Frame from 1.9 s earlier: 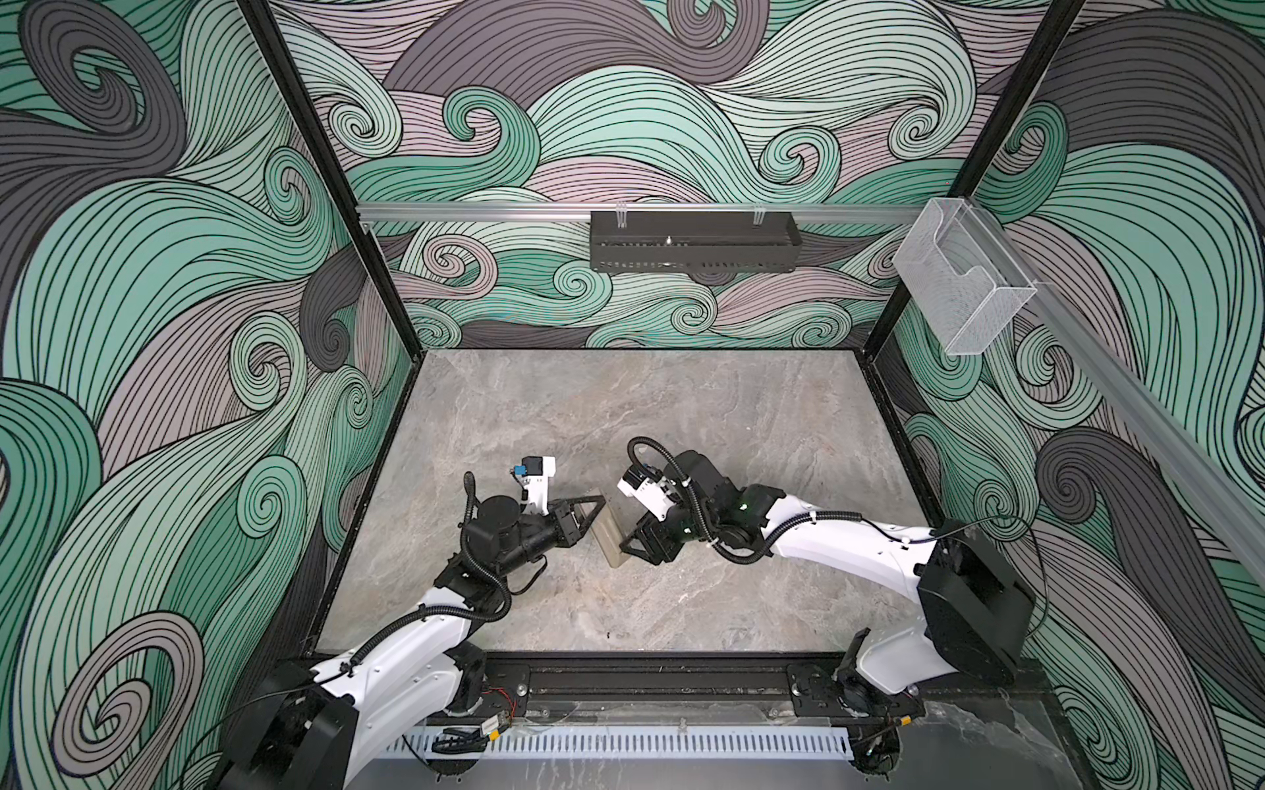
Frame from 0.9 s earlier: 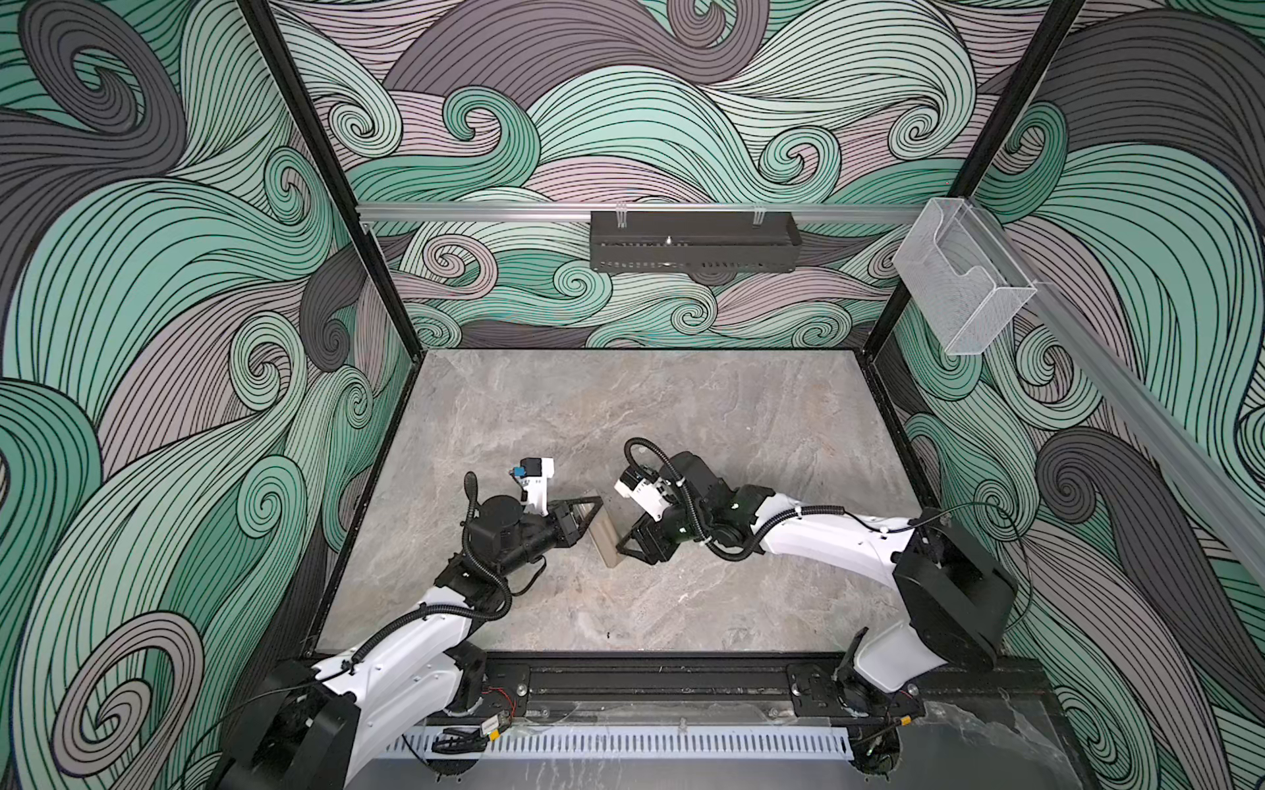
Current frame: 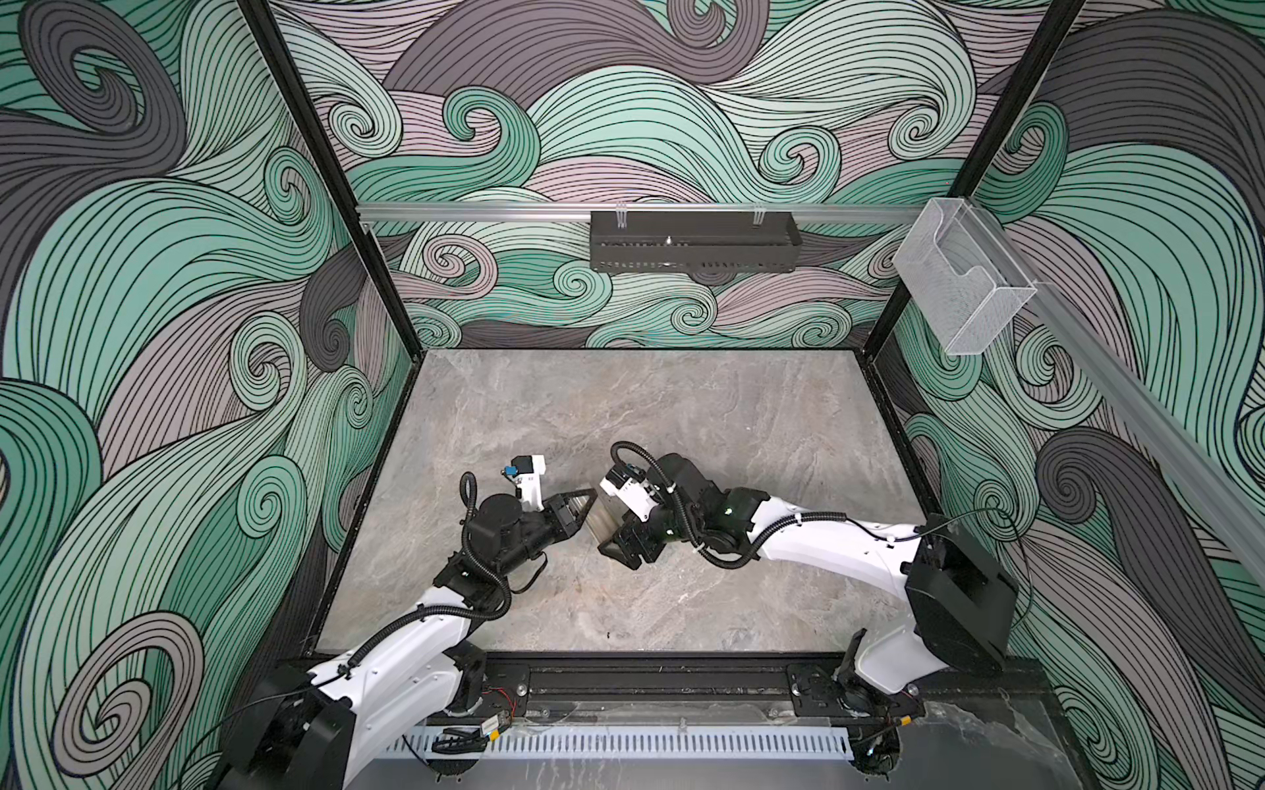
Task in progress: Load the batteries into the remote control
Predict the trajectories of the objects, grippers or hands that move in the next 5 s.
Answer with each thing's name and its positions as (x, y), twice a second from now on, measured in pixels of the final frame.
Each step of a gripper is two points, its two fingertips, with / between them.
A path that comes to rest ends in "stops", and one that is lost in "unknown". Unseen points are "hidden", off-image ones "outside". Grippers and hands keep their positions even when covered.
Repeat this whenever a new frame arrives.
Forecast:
white remote control: (601, 525) (601, 521) (601, 521) (603, 518) (611, 501) (608, 497) (606, 489) (605, 488) (605, 490) (603, 491) (596, 498)
robot's left gripper: (590, 496)/(594, 494) (589, 493)/(593, 491) (587, 492)/(591, 490) (583, 494)/(593, 489) (572, 499)/(595, 493) (585, 493)/(610, 497) (604, 489)/(623, 500) (615, 491)/(626, 501) (622, 495)/(630, 503) (618, 496)/(627, 503) (597, 497)/(612, 500)
robot's right gripper: (601, 549)/(624, 521) (599, 548)/(620, 525) (601, 547)/(615, 530) (602, 547)/(617, 530) (617, 533)/(631, 518) stops

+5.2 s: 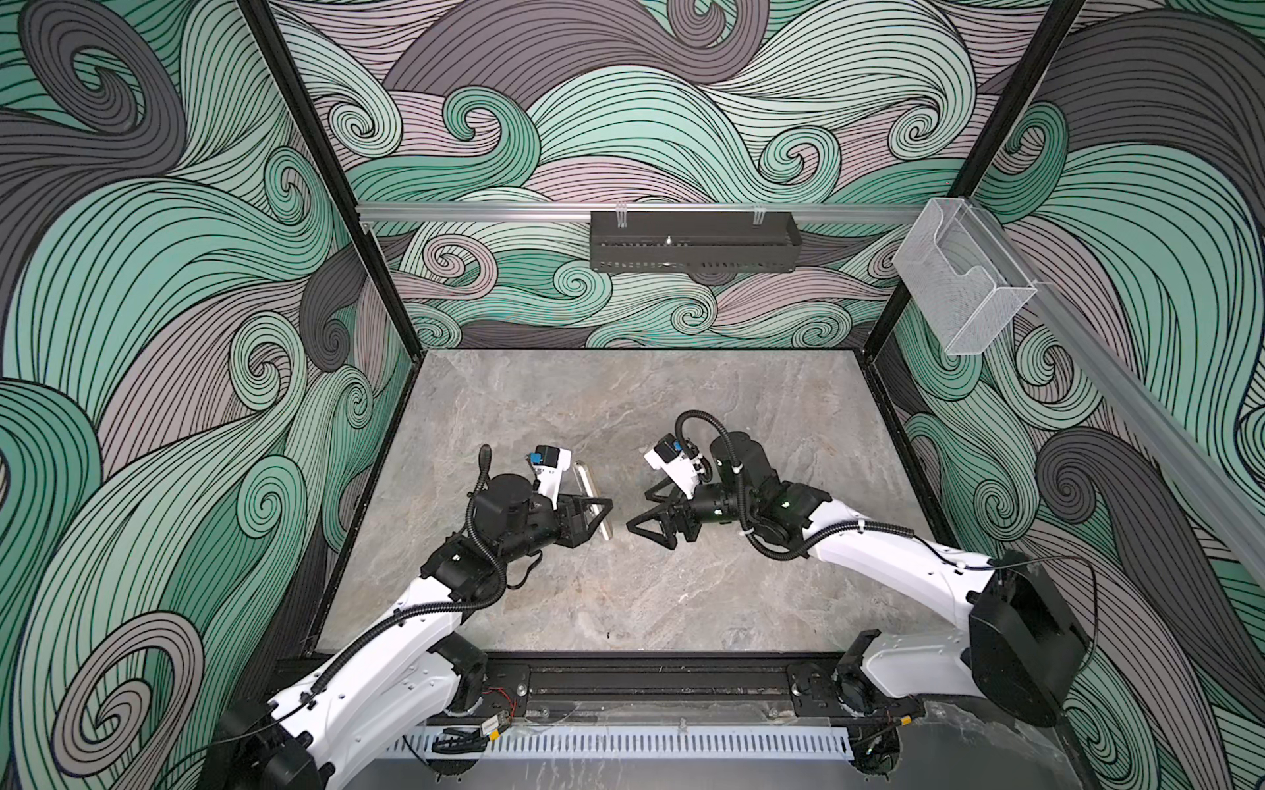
white remote control: (593, 502) (591, 498) (584, 514) (580, 522) (578, 526) (576, 529) (576, 529) (581, 529) (588, 529) stops
robot's left gripper: (593, 502)/(609, 504) (587, 500)/(606, 500) (576, 522)/(597, 521) (571, 528)/(592, 527) (567, 532)/(588, 531) (568, 535)/(589, 535) (574, 532)/(584, 532) (569, 535)/(590, 535) (568, 530)/(598, 530) (559, 520)/(602, 521) (516, 482)/(563, 479)
robot's right gripper: (629, 526)/(646, 498) (636, 521)/(659, 493) (638, 522)/(661, 494) (638, 522)/(662, 494) (638, 523)/(662, 495) (638, 523)/(663, 494) (639, 522)/(664, 493) (640, 524)/(666, 496) (642, 524)/(667, 495) (666, 506)/(699, 480) (738, 470)/(781, 465)

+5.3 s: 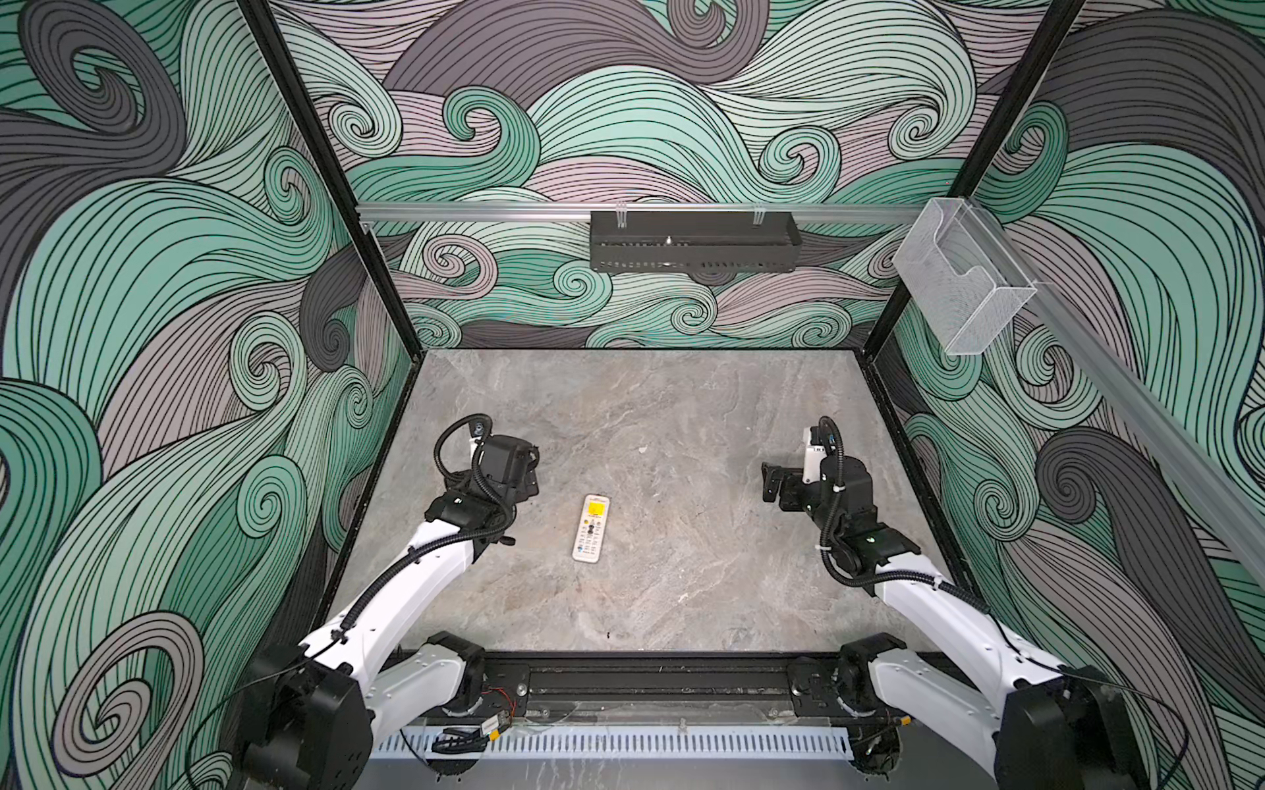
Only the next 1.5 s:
robot's left gripper: (464, 479)/(515, 466) (434, 480)/(484, 464) (439, 474)/(486, 460) (456, 468)/(501, 460)
robot's right gripper: (765, 465)/(812, 467) (779, 457)/(829, 457) (778, 452)/(828, 451) (789, 453)/(836, 455)

